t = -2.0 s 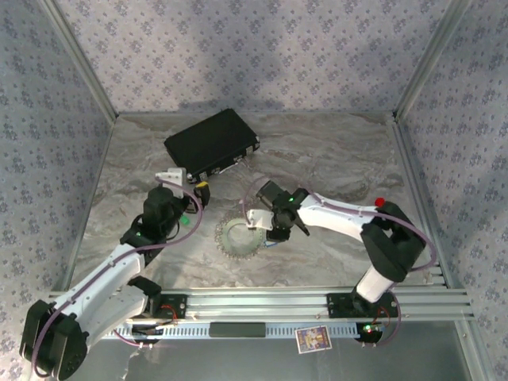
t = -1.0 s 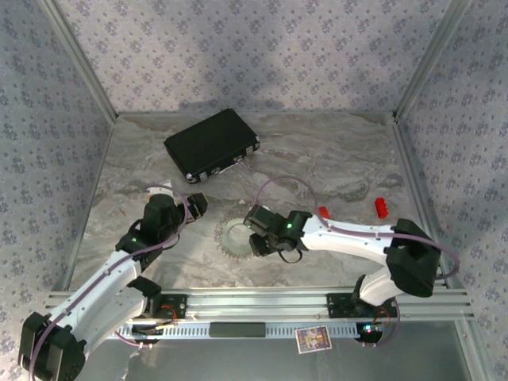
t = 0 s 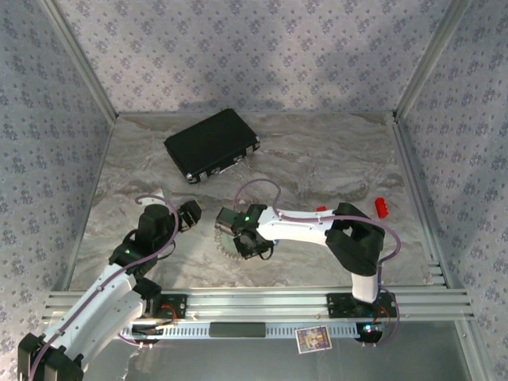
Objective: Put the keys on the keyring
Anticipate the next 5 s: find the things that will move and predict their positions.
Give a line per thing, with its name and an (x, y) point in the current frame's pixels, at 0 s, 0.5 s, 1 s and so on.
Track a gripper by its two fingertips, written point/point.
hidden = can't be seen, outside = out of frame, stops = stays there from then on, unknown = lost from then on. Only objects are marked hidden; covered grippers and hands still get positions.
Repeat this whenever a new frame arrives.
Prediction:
metal keyring disc with small rings: (240, 237) (240, 237) (240, 237) (240, 235) (241, 229) (247, 228) (248, 233) (245, 240) (247, 243) stops
robot's left gripper: (176, 214)/(195, 205) (175, 214)/(194, 205) (174, 213)/(192, 203) (172, 213)/(190, 203) (176, 208)/(194, 202) (198, 196)/(213, 202) (229, 212)/(234, 222) (235, 218)/(239, 230) (241, 227)/(243, 235) (243, 232)/(244, 232) (243, 233)/(243, 233)
robot's right gripper: (251, 251)/(257, 249) (251, 252)/(255, 250) (256, 253)/(258, 252) (256, 252)/(257, 251) (256, 234)/(256, 234) (250, 215)/(250, 215) (246, 221)/(246, 221) (250, 230)/(250, 230) (247, 234)/(247, 234) (245, 232)/(245, 232) (255, 234)/(255, 226)

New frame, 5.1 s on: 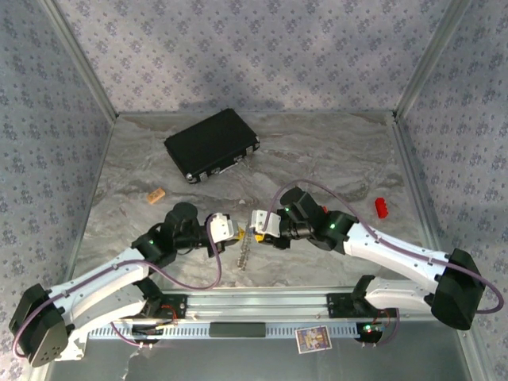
metal keyring disc with small rings: (246, 247) (248, 246) (248, 245) (248, 245) (250, 246) (248, 245) (247, 245) (240, 235) (215, 214) (167, 199) (134, 204)
key with blue tag: hidden hidden hidden hidden hidden hidden (242, 227) (235, 219) hidden hidden hidden
robot's left gripper: (243, 233)/(243, 233) (244, 234)/(244, 234) (245, 233)/(245, 233) (246, 234)/(246, 234) (246, 231)/(247, 235) (247, 235)/(247, 236) (245, 235)/(245, 235) (238, 224)/(238, 224) (208, 199)/(208, 199) (156, 191)/(156, 191) (117, 207)/(117, 207)
robot's right gripper: (256, 236)/(257, 228) (253, 236)/(253, 229) (250, 235)/(251, 229) (250, 234)/(250, 233) (251, 235)/(251, 235) (250, 236)/(250, 236) (262, 228)/(263, 222) (259, 217)/(262, 212) (255, 192)/(259, 189) (215, 197)/(219, 193) (177, 211)/(184, 203)

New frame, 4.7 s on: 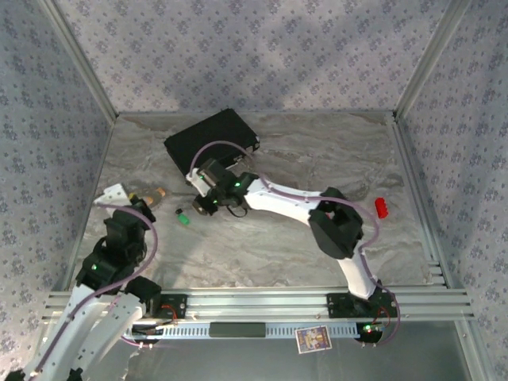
metal keyring disc with small rings: (144, 195) (127, 210) (123, 218) (129, 218) (155, 206) (200, 204) (222, 219) (226, 224) stops
key with green tag: (183, 217) (183, 217) hidden hidden hidden (254, 252) (260, 252) stops
robot's left gripper: (131, 196)/(131, 196) (111, 212)/(111, 212) (104, 218)/(104, 217) (108, 216)/(108, 216) (145, 199)/(145, 199) (190, 196)/(190, 196) (218, 209)/(218, 209) (219, 208)/(219, 208) stops
robot's right gripper: (198, 205)/(203, 201) (170, 213)/(178, 204) (174, 214)/(181, 207) (187, 216)/(187, 216) (221, 226)/(221, 226) (252, 246)/(252, 246) (262, 243)/(263, 243) (262, 244)/(264, 243) (264, 247)/(269, 245) (266, 248)/(273, 245) (266, 253)/(271, 251)

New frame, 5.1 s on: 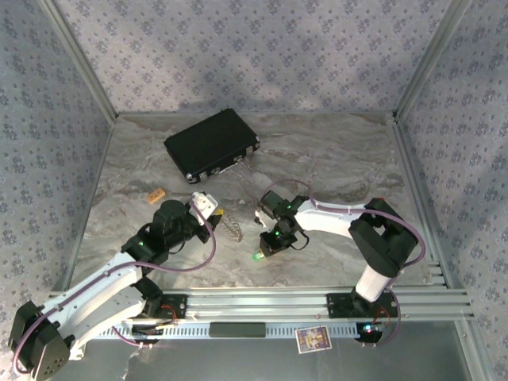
metal keyring disc with small rings: (229, 225) (228, 225) (227, 225) (228, 225) (229, 225) (229, 226) (229, 227) (232, 230) (238, 235) (245, 240) (247, 240)
key with green tag: (260, 253) (260, 253) (260, 253) (261, 253) (261, 252) (263, 245) (264, 238) (263, 234) (257, 232) (251, 231) (250, 231)
robot's left gripper: (222, 210)/(222, 210) (222, 210)/(222, 210) (222, 211)/(222, 211) (222, 211)/(222, 211) (223, 211)/(223, 211) (223, 211)/(223, 211) (223, 211)/(223, 211) (227, 214)/(227, 214) (237, 224)/(237, 224) (242, 228)/(242, 228) (243, 228)/(243, 228)
robot's right gripper: (266, 253)/(270, 252) (267, 253)/(269, 252) (267, 253)/(268, 252) (267, 251)/(269, 251) (268, 251)/(268, 251) (267, 252)/(268, 251) (269, 247)/(269, 247) (267, 222)/(267, 222) (257, 223)/(257, 222) (253, 227)/(253, 227) (251, 229)/(251, 229)

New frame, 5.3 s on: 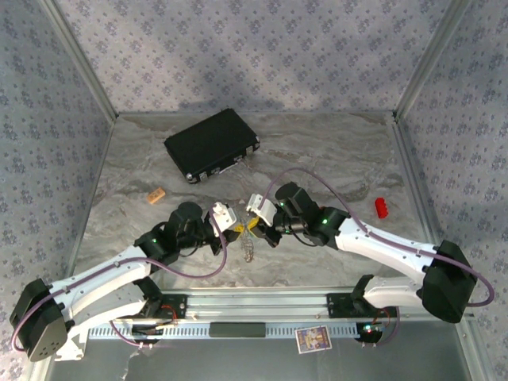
robot's right gripper: (249, 227)/(249, 227) (250, 224)/(250, 223) (247, 228)/(247, 228) (252, 224)/(256, 218) (253, 236)/(254, 226) (251, 238)/(253, 228) (248, 237)/(250, 227) (250, 233)/(250, 230) (251, 232)/(251, 232) (249, 241)/(250, 236) (259, 234)/(260, 226)

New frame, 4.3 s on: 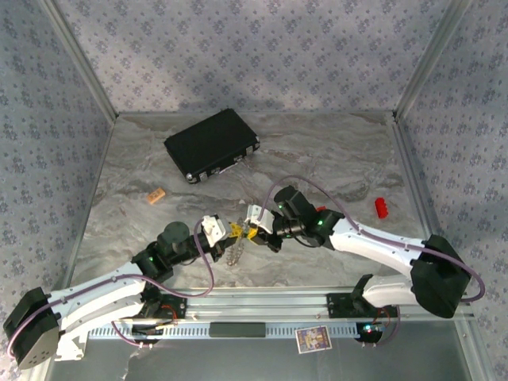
metal keyring disc with small rings: (237, 242) (240, 244) (244, 245) (248, 247) stops
robot's left gripper: (241, 229)/(241, 229) (243, 231)/(243, 231) (244, 234)/(244, 234) (245, 234)/(245, 234) (245, 233)/(245, 234) (244, 230)/(246, 234) (247, 236)/(247, 236) (247, 236)/(247, 236) (247, 234)/(247, 236) (242, 232)/(244, 238) (243, 233)/(245, 240)
robot's right gripper: (248, 237)/(248, 237) (258, 237)/(259, 228) (252, 235)/(253, 229) (249, 235)/(249, 230) (249, 234)/(249, 234) (252, 235)/(252, 235) (252, 236)/(252, 236) (254, 238)/(255, 232) (252, 234)/(252, 234) stops

